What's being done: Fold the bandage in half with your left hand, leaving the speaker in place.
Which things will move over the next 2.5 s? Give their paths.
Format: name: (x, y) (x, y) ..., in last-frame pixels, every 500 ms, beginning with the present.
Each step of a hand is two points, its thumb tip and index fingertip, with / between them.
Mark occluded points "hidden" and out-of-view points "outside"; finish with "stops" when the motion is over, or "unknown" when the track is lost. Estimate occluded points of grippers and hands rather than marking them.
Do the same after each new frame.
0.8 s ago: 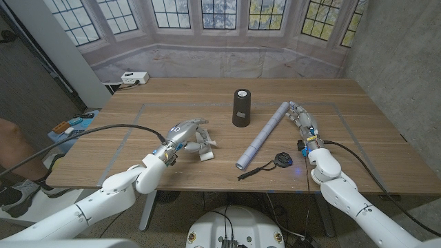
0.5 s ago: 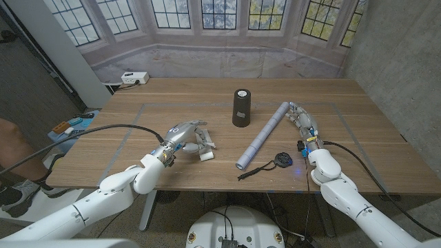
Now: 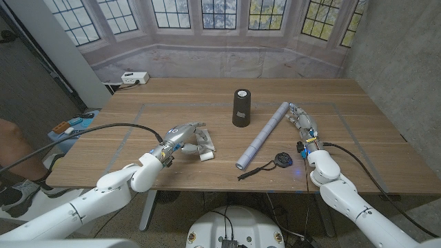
left robot hand: (214, 149)/(205, 124) (214, 151)/(206, 125) (212, 150)/(207, 125) (211, 148)/(208, 124) (210, 143)/(207, 121) (209, 140)/(207, 118)

